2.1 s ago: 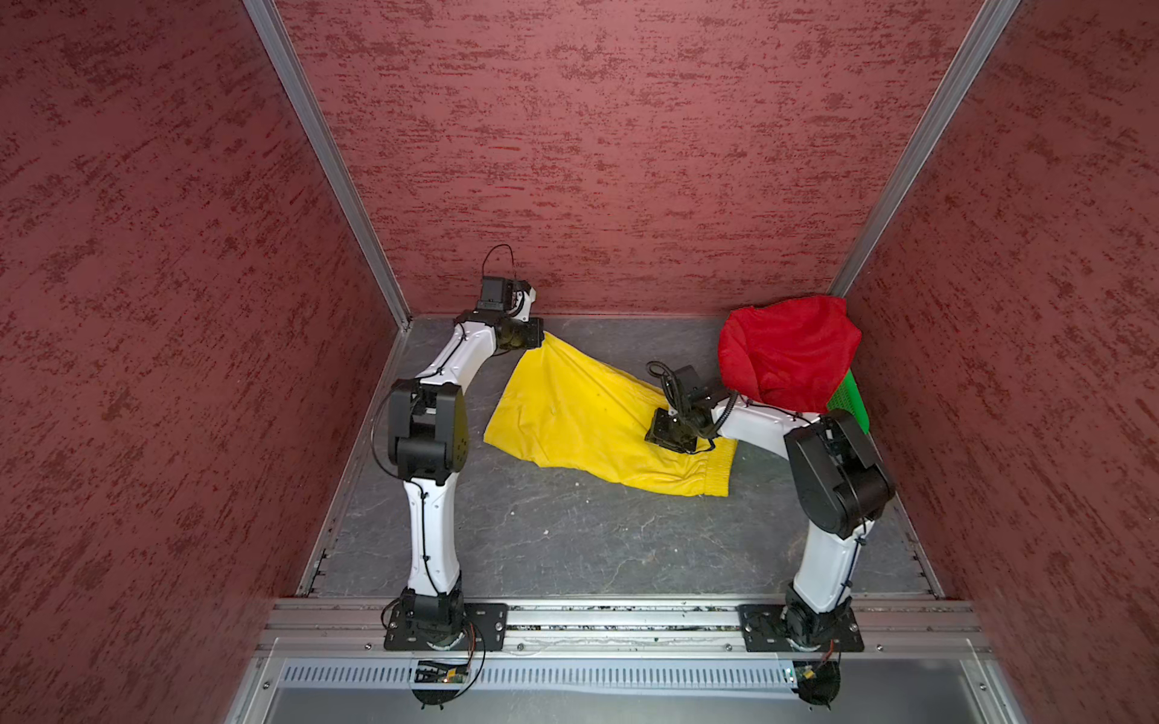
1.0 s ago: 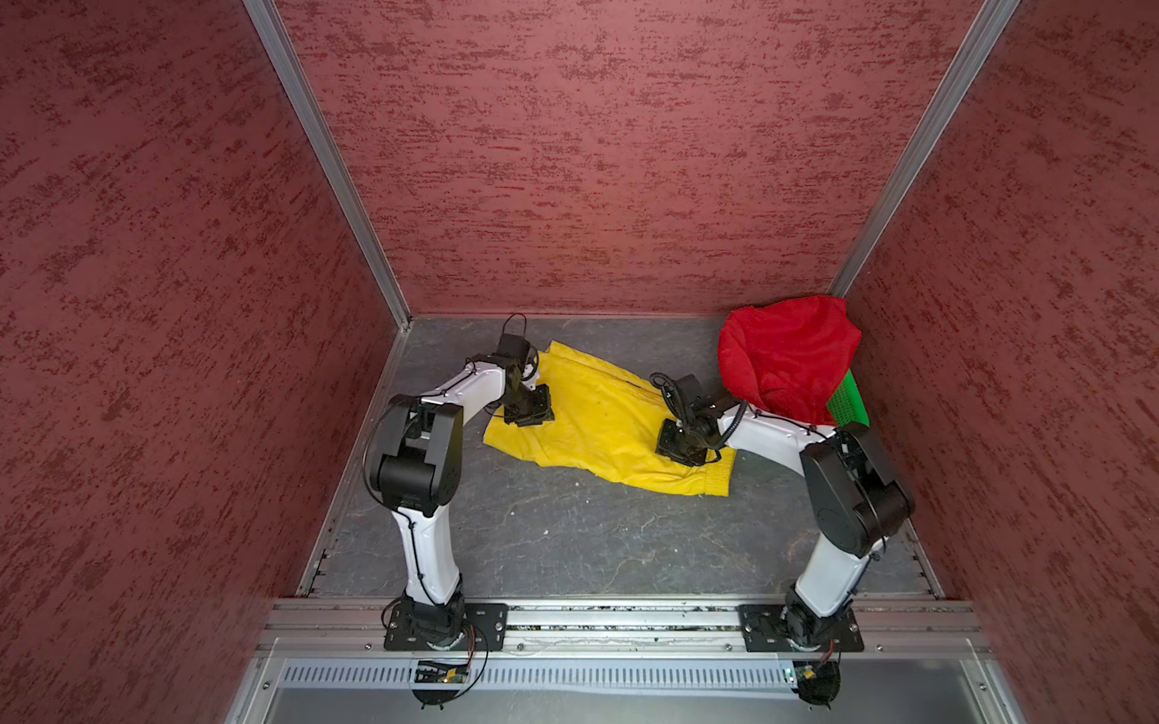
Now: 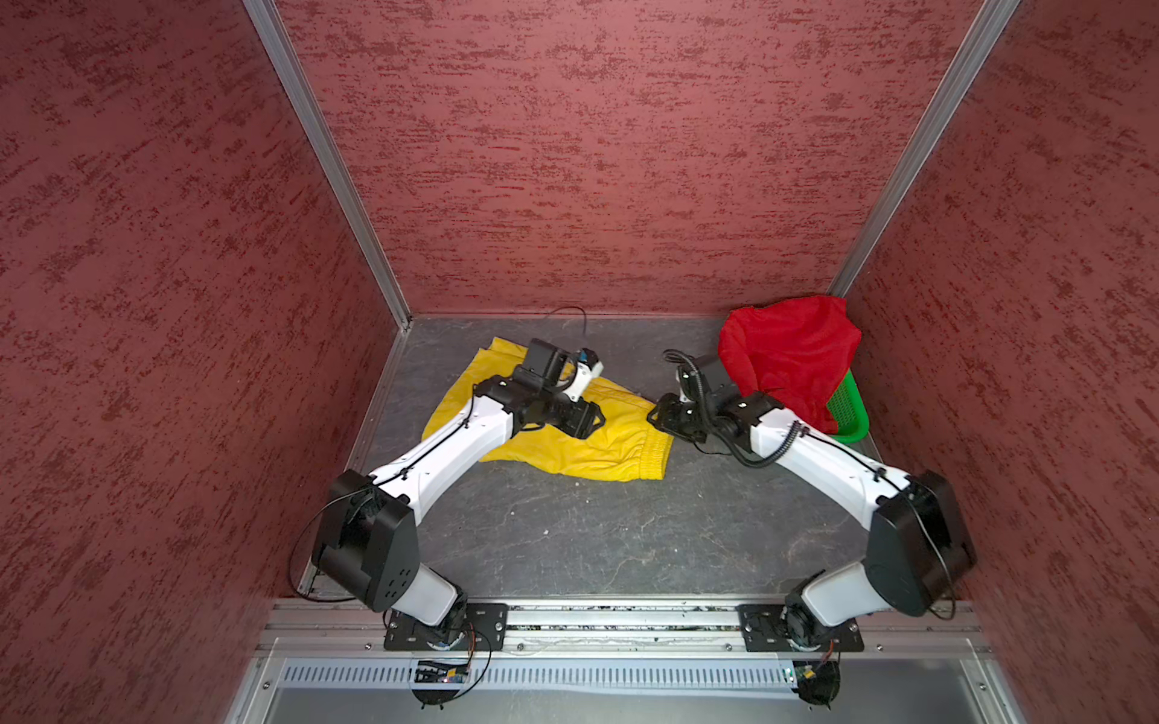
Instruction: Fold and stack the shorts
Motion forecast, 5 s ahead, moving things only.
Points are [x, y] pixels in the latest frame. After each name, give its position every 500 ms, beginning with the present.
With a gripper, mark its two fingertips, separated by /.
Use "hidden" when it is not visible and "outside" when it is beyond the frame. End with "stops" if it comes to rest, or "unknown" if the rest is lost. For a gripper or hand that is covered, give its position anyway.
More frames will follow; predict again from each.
yellow shorts: [536, 414] [536, 413] [537, 413] [537, 412] [536, 411] [534, 410] [533, 409] [547, 412] [571, 418] [593, 419] [617, 406]
robot's left gripper: [580, 410]/[602, 422] [638, 450]/[649, 481] [651, 464]/[652, 470] [647, 447]/[651, 454] [649, 450]/[657, 480] [648, 458]/[651, 476] [645, 456]/[647, 463] [644, 455]/[646, 461] [642, 443]/[653, 465] [566, 400]/[588, 406] [533, 422]/[554, 417]
robot's right gripper: [649, 417]/[665, 424] [695, 442]/[712, 455] [685, 442]/[699, 462] [670, 423]/[676, 451] [676, 442]/[685, 472] [682, 446]/[694, 476] [672, 430]/[679, 462] [655, 426]/[660, 458] [660, 445]/[663, 453] [696, 391]/[701, 395] [696, 351]/[702, 353]

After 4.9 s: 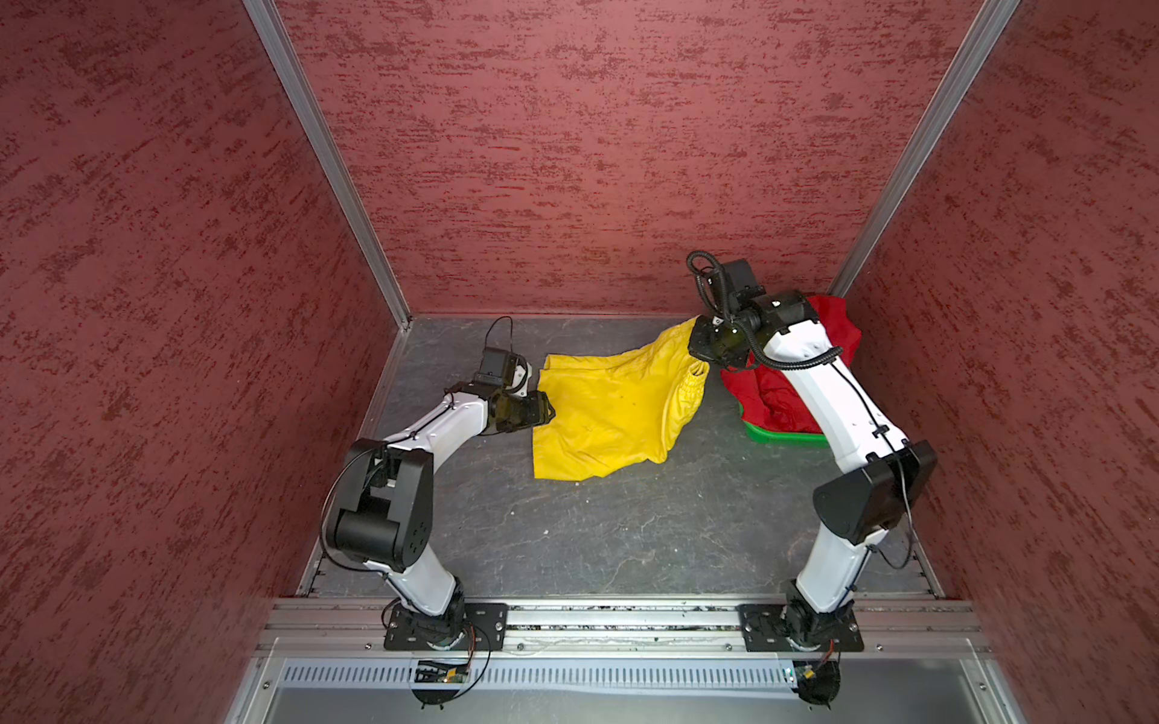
yellow shorts: [619, 405] [605, 408] [594, 414] [589, 418] [589, 416] [577, 414] [547, 416] [531, 408] [514, 388] [497, 368] [493, 366]
robot's left gripper: [533, 419]/[554, 414] [536, 441]/[548, 437] [540, 438]/[550, 435] [512, 432]/[533, 424] [543, 399]/[556, 394] [553, 430]/[562, 426] [510, 409]/[542, 402] [507, 434]/[544, 429] [472, 408]/[506, 398] [469, 382]/[501, 371] [489, 342]/[530, 334]
robot's right gripper: [699, 353]/[705, 355] [674, 352]/[681, 354] [607, 373]/[615, 375] [550, 382]/[571, 389] [610, 395]/[618, 400] [617, 443]/[623, 446] [582, 410]/[600, 417] [611, 416]/[630, 425] [622, 420]/[641, 430] [632, 414]/[651, 425] [741, 335]/[768, 348]

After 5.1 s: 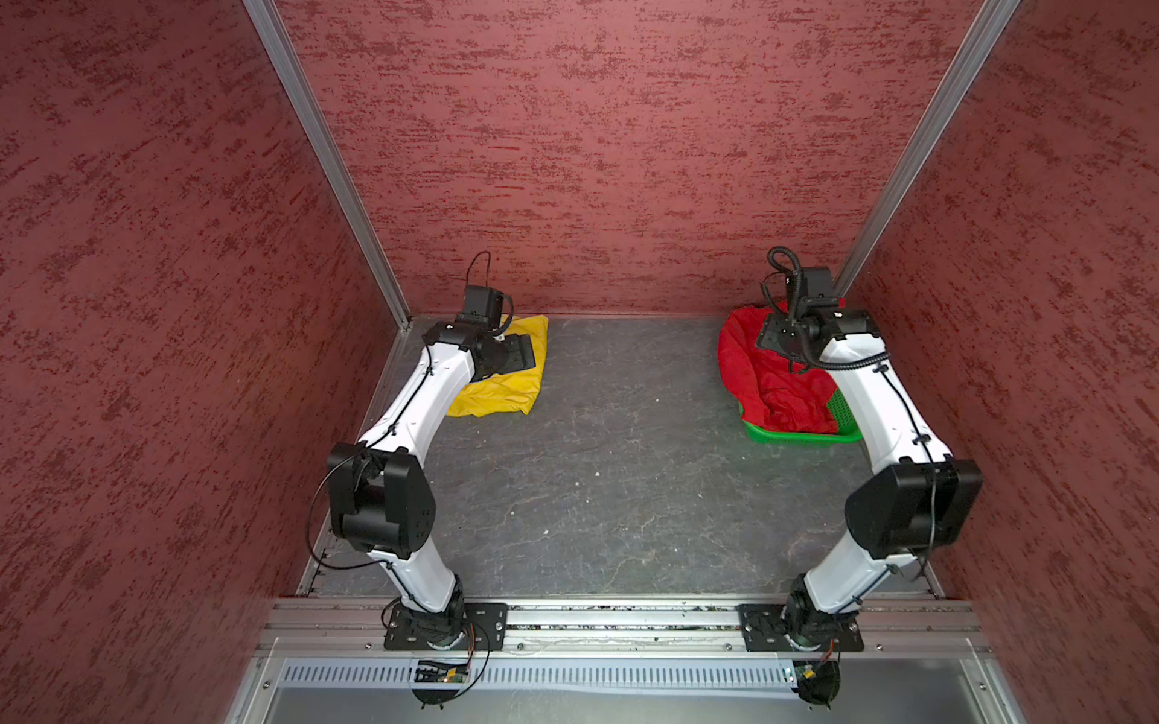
red shorts: [788, 357] [786, 360] [784, 360] [804, 333] [756, 380] [737, 400] [737, 399] [740, 394] [727, 362] [661, 390] [641, 403]
robot's left gripper: [490, 366]/[530, 358] [494, 388]/[533, 377] [489, 373]/[528, 363] [486, 350]/[526, 340] [493, 345]/[533, 336] [495, 360]/[535, 353] [499, 362]/[538, 355] [494, 363]/[534, 357] [499, 354]/[539, 348] [498, 351]/[539, 346] [535, 373]/[573, 371]
robot's right gripper: [767, 338]/[799, 350] [775, 390]/[793, 395] [808, 319]/[808, 319] [840, 191]/[841, 191] [707, 202]/[708, 202] [734, 346]/[761, 359] [769, 382]/[786, 397] [776, 359]/[777, 360] [750, 259]/[750, 259] [660, 306]/[679, 313] [685, 392]/[707, 400]

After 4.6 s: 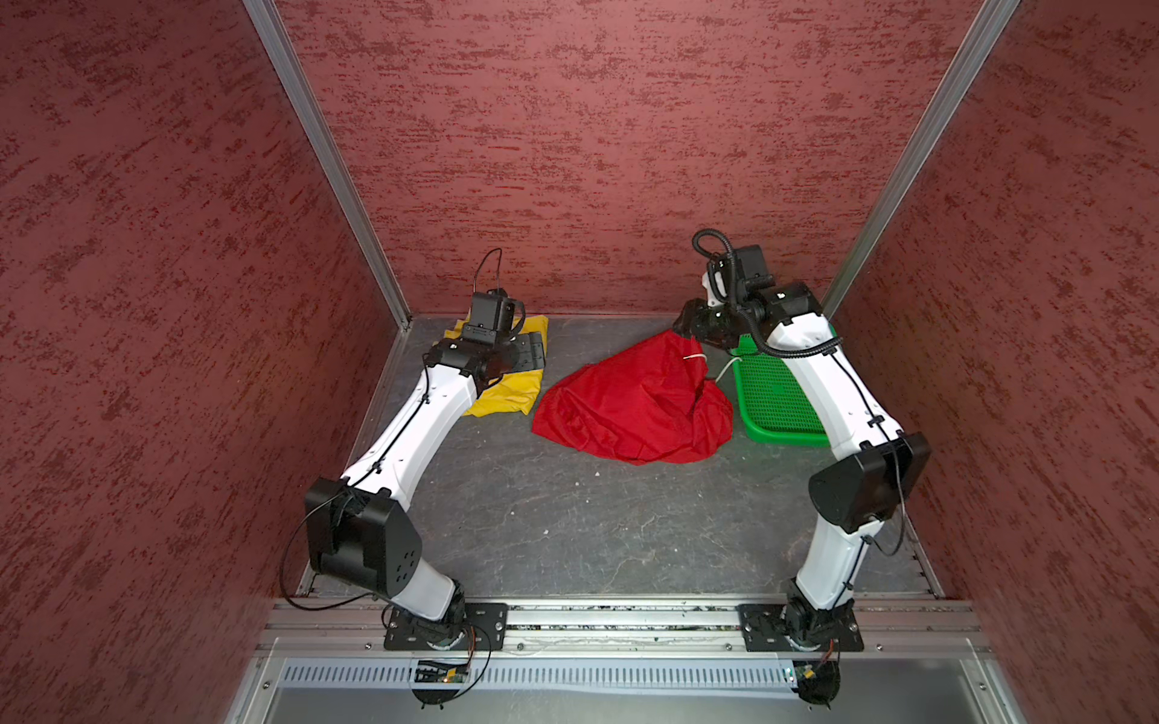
red shorts: [639, 404] [642, 402] [649, 402] [650, 402] [651, 395] [651, 375] [637, 412] [630, 429] stops
robot's left gripper: [499, 354]/[539, 349] [558, 386]/[595, 387] [574, 389]/[609, 392] [576, 386]/[611, 386] [566, 382]/[600, 380] [567, 342]/[597, 345] [575, 386]/[605, 394] [576, 393]/[607, 399] [598, 401]/[629, 410] [606, 421]/[638, 424] [587, 435]/[594, 434]
robot's right gripper: [677, 327]/[699, 334] [690, 412]/[712, 421] [722, 395]/[744, 409] [697, 350]/[715, 367] [689, 358]/[690, 359] [666, 299]/[666, 299] [658, 415]/[678, 418] [668, 409]/[686, 422] [661, 418]/[666, 422] [662, 415]/[662, 415] [669, 412]/[669, 412]

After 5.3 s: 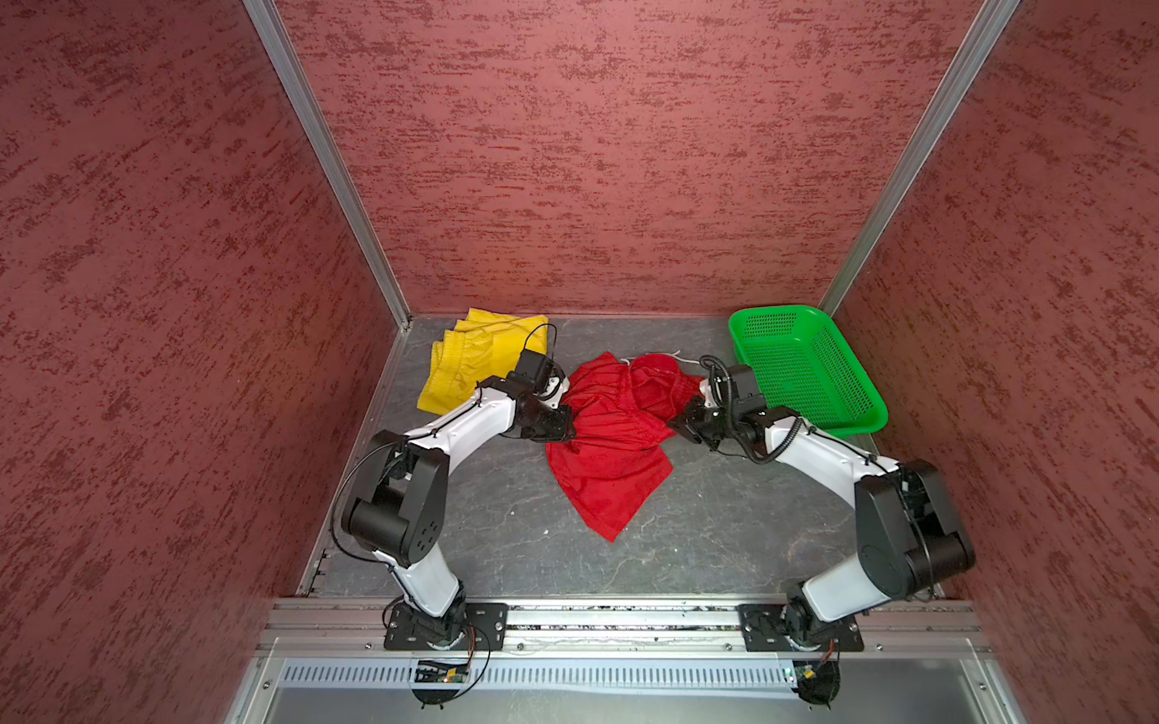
red shorts: [616, 433] [625, 442] [622, 447] [622, 453] [625, 457] [627, 460] [627, 460] [630, 444] [644, 375] [642, 350] [636, 349]
robot's left gripper: [565, 435]/[575, 435] [604, 389]/[630, 405] [625, 381]/[649, 406] [637, 405]/[643, 414] [624, 449]/[626, 451] [620, 473]/[621, 476] [619, 472]/[620, 475] [616, 467]/[617, 470] [594, 323]/[596, 326] [573, 337]/[576, 339] [572, 249]/[575, 251]
robot's right gripper: [669, 423]/[670, 423] [663, 366]/[664, 366] [657, 379]/[657, 379] [646, 396]/[648, 399] [702, 408]/[715, 422] [692, 426]/[708, 440] [693, 403]/[710, 415] [696, 410]/[697, 411] [741, 248]/[741, 249] [725, 296]/[726, 297] [702, 214]/[703, 215]

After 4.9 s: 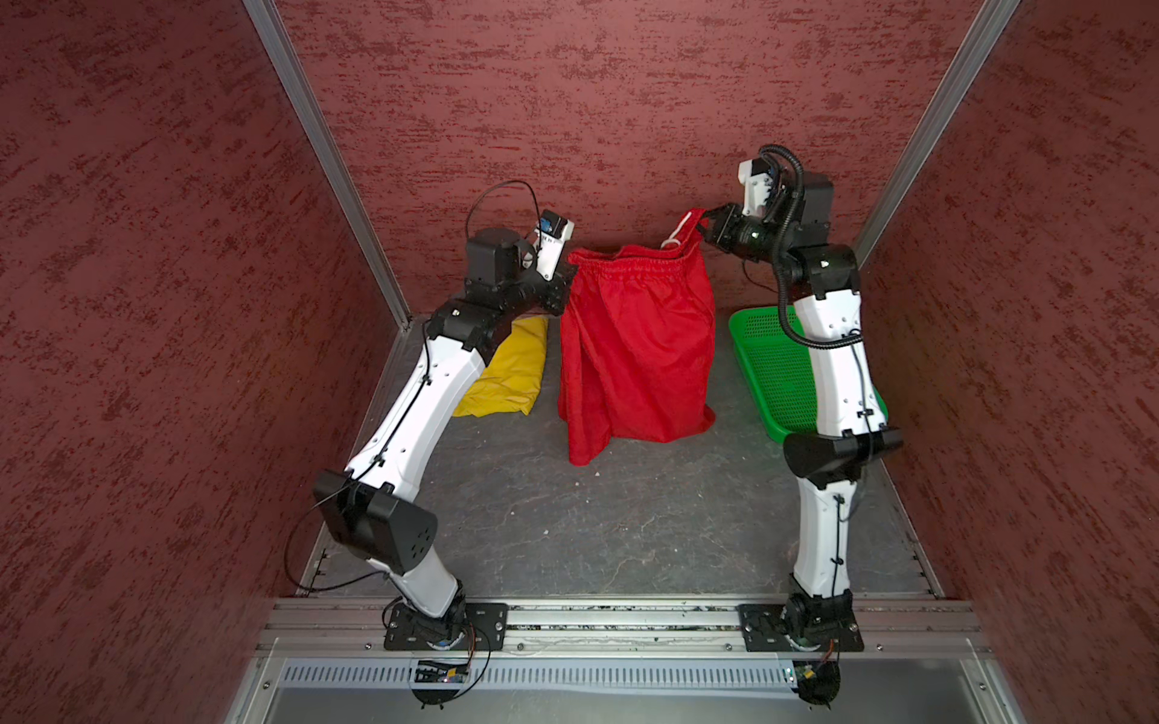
red shorts: [637, 340] [630, 384] [623, 427] [621, 427] [614, 422] [617, 416] [619, 411] [617, 412] [615, 412] stops
robot's left gripper: [572, 266]/[575, 268] [587, 356]/[589, 358] [575, 455]/[592, 486] [604, 453]/[621, 482] [595, 472]/[603, 483] [615, 465]/[615, 466] [611, 477]/[611, 478] [602, 486]/[603, 487] [602, 484]/[603, 484] [599, 467]/[617, 479] [609, 422]/[626, 446]
robot's right gripper: [702, 217]/[702, 217] [715, 320]/[716, 320] [711, 434]/[726, 443] [707, 468]/[720, 482] [701, 453]/[702, 453] [697, 372]/[707, 379] [675, 429]/[688, 435] [640, 465]/[652, 473] [637, 480]/[638, 481] [648, 483]/[648, 483] [645, 430]/[645, 430]

